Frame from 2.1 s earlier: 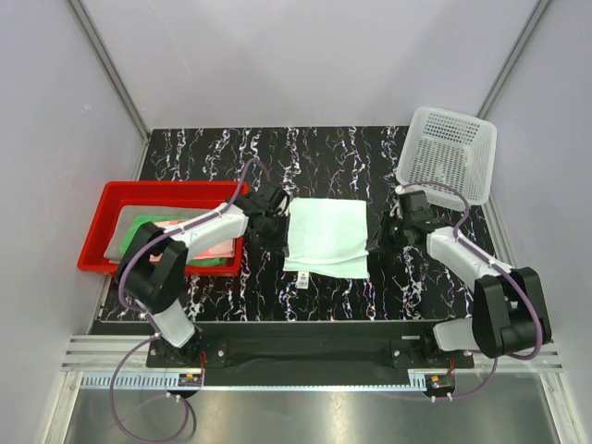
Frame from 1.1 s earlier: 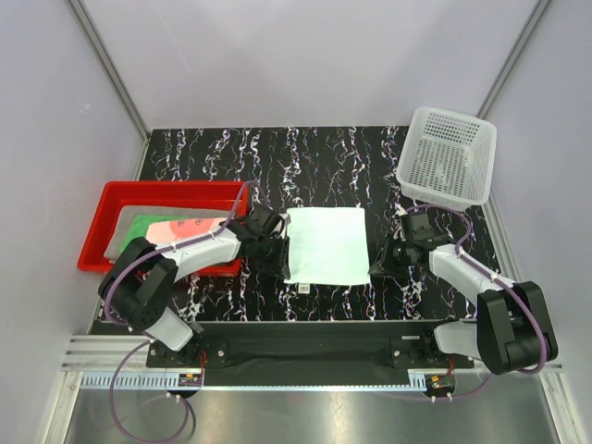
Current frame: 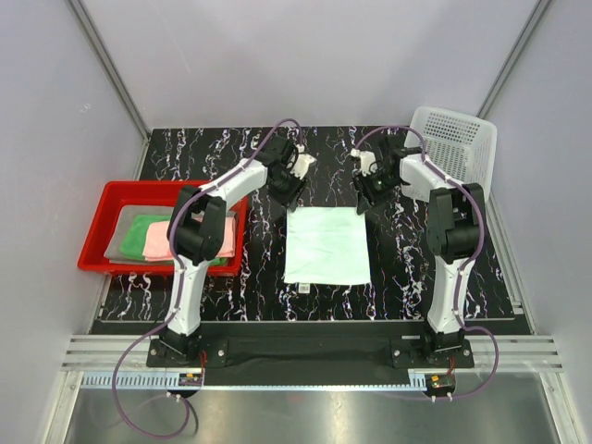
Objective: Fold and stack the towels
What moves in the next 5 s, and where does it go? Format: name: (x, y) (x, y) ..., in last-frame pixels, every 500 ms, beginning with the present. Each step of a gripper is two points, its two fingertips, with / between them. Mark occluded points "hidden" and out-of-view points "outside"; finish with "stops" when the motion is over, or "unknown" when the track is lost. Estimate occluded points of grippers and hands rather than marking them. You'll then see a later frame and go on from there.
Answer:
pale mint towel: (327, 246) (327, 245) (325, 244) (325, 243) (324, 243) (324, 233) (325, 196) (329, 221) (329, 238) (319, 226) (321, 225)
robot's left gripper: (285, 204)/(294, 210) (287, 204)/(293, 209) (288, 206)/(290, 207) (284, 200)/(289, 205) (284, 205)/(288, 210) (289, 204)/(289, 204) (284, 144)/(284, 144) (289, 176)/(289, 176) (290, 197)/(290, 197) (281, 188)/(281, 188) (281, 190)/(281, 190)
robot's right gripper: (359, 213)/(366, 210) (359, 211)/(364, 208) (360, 209)/(361, 208) (355, 205)/(359, 202) (355, 207)/(357, 205) (357, 204)/(357, 204) (370, 144)/(370, 144) (378, 170)/(378, 170) (363, 197)/(363, 197) (354, 186)/(354, 186) (357, 183)/(357, 183)

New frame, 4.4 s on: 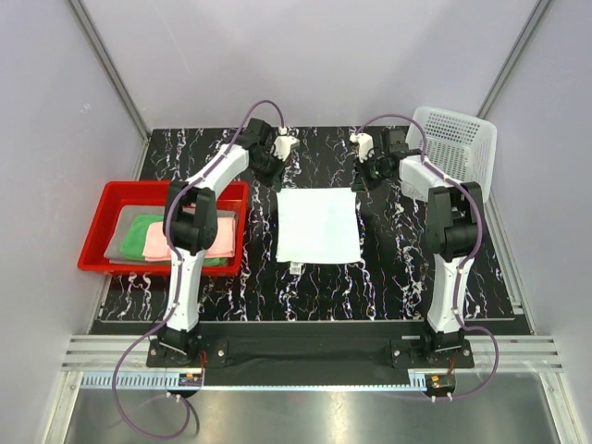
pale mint towel: (318, 226) (321, 225) (324, 225) (325, 230) (325, 234) (326, 236) stops
robot's left gripper: (280, 190)/(280, 190) (282, 188)/(282, 188) (284, 189)/(284, 189) (285, 214)/(285, 214) (285, 227)/(285, 227) (286, 237)/(286, 237) (281, 244)/(285, 248) (288, 240)/(293, 243) (283, 233)/(291, 237) (288, 253)/(296, 255) (290, 221)/(299, 224)
robot's right gripper: (354, 190)/(354, 190) (356, 178)/(356, 178) (362, 187)/(362, 187) (365, 209)/(365, 209) (366, 219)/(366, 219) (366, 233)/(366, 233) (365, 240)/(369, 239) (356, 240)/(358, 240) (357, 239)/(360, 240) (354, 255)/(355, 255) (357, 229)/(358, 229)

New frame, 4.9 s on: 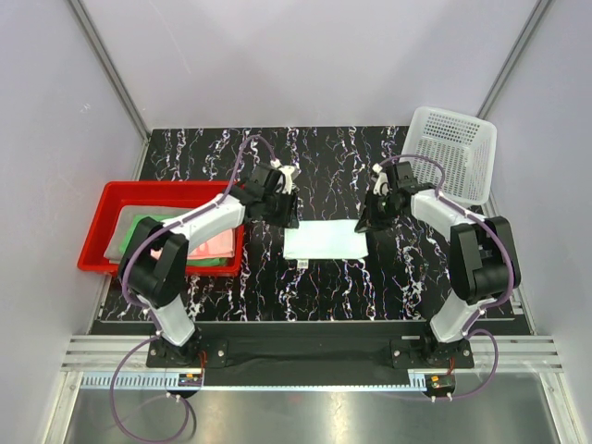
pale mint towel: (326, 240) (326, 239) (327, 239) (327, 239) (328, 239) (329, 239) (325, 241) (294, 245) (250, 238) (209, 233) (189, 236)
robot's left gripper: (289, 224)/(299, 226) (283, 224)/(293, 226) (279, 222)/(289, 223) (285, 240)/(295, 240) (284, 239)/(294, 238) (288, 238)/(295, 237) (291, 240)/(291, 240) (270, 239)/(270, 239) (217, 221)/(217, 221) (170, 221)/(170, 221) (140, 227)/(158, 226)
robot's right gripper: (357, 231)/(357, 231) (359, 232)/(359, 232) (359, 224)/(362, 224) (362, 255)/(362, 255) (360, 233)/(361, 234) (359, 230)/(360, 231) (358, 230)/(359, 230) (357, 228)/(358, 228) stops

